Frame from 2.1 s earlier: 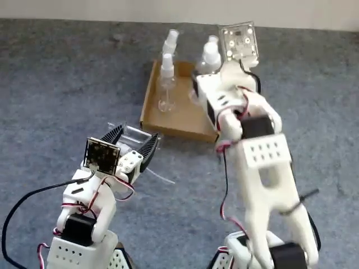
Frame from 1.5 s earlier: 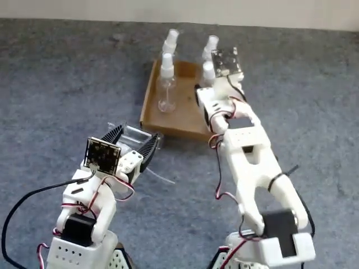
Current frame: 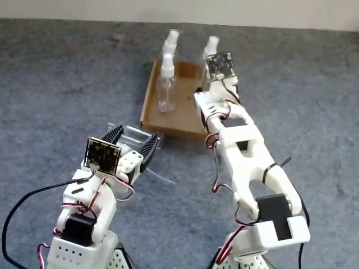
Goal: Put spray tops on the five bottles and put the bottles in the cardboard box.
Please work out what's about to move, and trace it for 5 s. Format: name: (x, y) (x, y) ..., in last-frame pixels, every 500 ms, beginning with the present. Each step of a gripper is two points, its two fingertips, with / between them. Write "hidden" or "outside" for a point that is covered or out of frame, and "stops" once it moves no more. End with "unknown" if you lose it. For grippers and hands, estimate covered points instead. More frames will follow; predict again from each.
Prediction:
clear plastic bottle: (136, 136) (136, 136) (136, 136) (136, 136) (136, 136) (137, 140) (140, 159) (144, 178) (146, 193) hidden hidden
white spray top with tube: (136, 159) (136, 159) (136, 159) (136, 159) (136, 159) (134, 161) (126, 172) (117, 182) (111, 191) stops
left gripper: (122, 125)/(158, 133) (122, 125)/(158, 133) (120, 125)/(155, 133) (102, 121)/(137, 126) (66, 112)/(102, 108) (66, 115)/(99, 110) (62, 119)/(94, 116) (58, 124)/(90, 122) (50, 130)/(80, 128) (25, 144)/(51, 138) (0, 157)/(21, 147)
right gripper: (199, 88)/(224, 86) (199, 80)/(225, 77) (205, 74)/(233, 71) (217, 91)/(246, 88) (223, 147)/(250, 142) (228, 183)/(253, 176) (223, 183)/(248, 173) (219, 182)/(243, 171) (208, 184)/(230, 171) (172, 196)/(188, 177) (136, 208)/(145, 184)

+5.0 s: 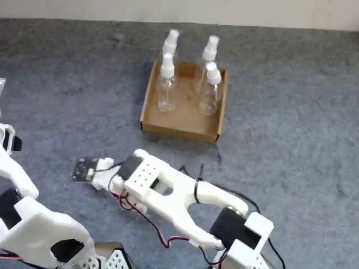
white spray top with tube: (111, 191) (111, 191) (111, 191) (111, 190) (112, 189) (112, 189) (99, 192) (105, 190) (106, 189) (104, 190) (110, 185)
left gripper: (0, 157)/(21, 147) (3, 159)/(29, 151) (62, 169)/(84, 168) (71, 170)/(91, 168) (80, 171)/(98, 169) (82, 168)/(100, 166) (87, 174)/(105, 174) (98, 169)/(117, 169) (102, 168)/(124, 171) (100, 174)/(116, 177) (110, 171)/(124, 174)
right gripper: (136, 208)/(145, 184) (168, 191)/(177, 173) (250, 167)/(271, 170) (257, 173)/(278, 175) (263, 178)/(285, 180) (264, 179)/(287, 180) (264, 179)/(287, 180) (264, 180)/(287, 181) (268, 182)/(290, 183) (274, 185)/(296, 187) (281, 187)/(303, 190)

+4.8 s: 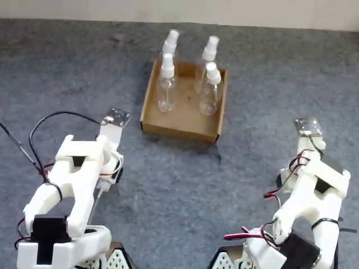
white spray top with tube: (101, 191) (123, 175) (122, 182) (122, 182) (121, 180) (115, 167) (109, 154) (102, 142) (95, 130) (98, 124) (103, 127)
left gripper: (101, 179)/(115, 182) (125, 159)/(138, 162) (122, 168)/(136, 171) (122, 168)/(136, 171) (121, 164)/(135, 167) (113, 145)/(128, 147) (105, 126)/(121, 128) (89, 117)/(107, 115) (72, 109)/(94, 102) (70, 107)/(95, 99) (77, 108)/(102, 100)
right gripper: (278, 187)/(300, 189) (285, 187)/(306, 190) (291, 175)/(311, 180) (290, 180)/(311, 184) (287, 179)/(308, 183) (267, 162)/(290, 158) (247, 145)/(271, 133) (204, 158)/(227, 142) (161, 170)/(183, 151) (135, 178)/(156, 157) (135, 178)/(156, 157)

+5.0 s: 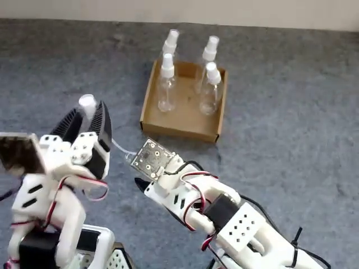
clear plastic bottle: (153, 171) (153, 171) (153, 171) (153, 170) (155, 164) (158, 155) (160, 153) (163, 145) (171, 136) (176, 115) (160, 123)
white spray top with tube: (103, 127) (94, 132) (83, 130) (110, 137) (134, 142) (141, 141) (143, 139) (154, 120) (168, 107) (171, 88) (148, 97)
left gripper: (77, 108)/(102, 100) (69, 113)/(95, 106) (52, 110)/(79, 101) (86, 115)/(110, 110) (115, 120)/(136, 118) (121, 123)/(142, 122) (123, 124)/(144, 122) (123, 127)/(146, 126) (112, 127)/(137, 126) (121, 133)/(148, 136) (129, 140)/(160, 151)
right gripper: (135, 178)/(156, 157) (134, 178)/(156, 157) (134, 178)/(156, 157) (135, 177)/(157, 156) (137, 170)/(158, 149) (140, 160)/(159, 138) (141, 156)/(161, 135) (146, 142)/(170, 125) (155, 127)/(182, 115) (162, 109)/(188, 96) (142, 118)/(168, 104)

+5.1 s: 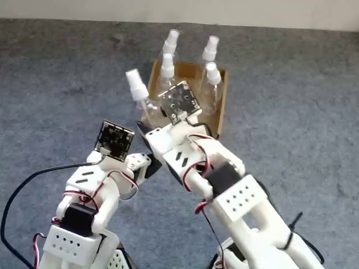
clear plastic bottle: (156, 126) (166, 133) (184, 111) (193, 89) (192, 97) (190, 105) (189, 110) (188, 112) (189, 113) stops
white spray top with tube: (142, 100) (162, 105) (183, 84) (194, 65) (192, 75) (190, 85) (188, 91) (187, 94) (189, 95) (191, 96) (193, 97)
left gripper: (130, 141)/(163, 154) (131, 143)/(172, 152) (119, 138)/(156, 141) (104, 131)/(129, 129) (105, 132)/(127, 130) (107, 133)/(125, 131) stops
right gripper: (137, 122)/(163, 108) (153, 125)/(180, 111) (172, 103)/(199, 93) (181, 82)/(208, 77) (180, 90)/(205, 85) (178, 97)/(203, 93) (177, 102)/(201, 98) (176, 105)/(200, 101) (178, 106)/(203, 102) (182, 111)/(204, 108) (187, 119)/(204, 116)

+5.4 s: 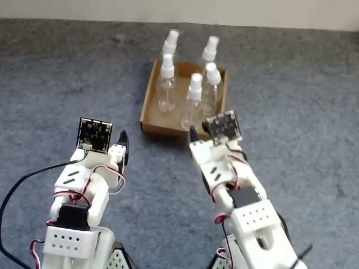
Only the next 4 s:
left gripper: (108, 133)/(124, 130) (100, 131)/(117, 129) (104, 157)/(117, 156) (102, 173)/(112, 172) (96, 184)/(105, 184) stops
right gripper: (192, 126)/(204, 122) (209, 152)/(218, 149) (212, 188)/(220, 184) (225, 195)/(233, 191) (240, 193)/(248, 191) stops

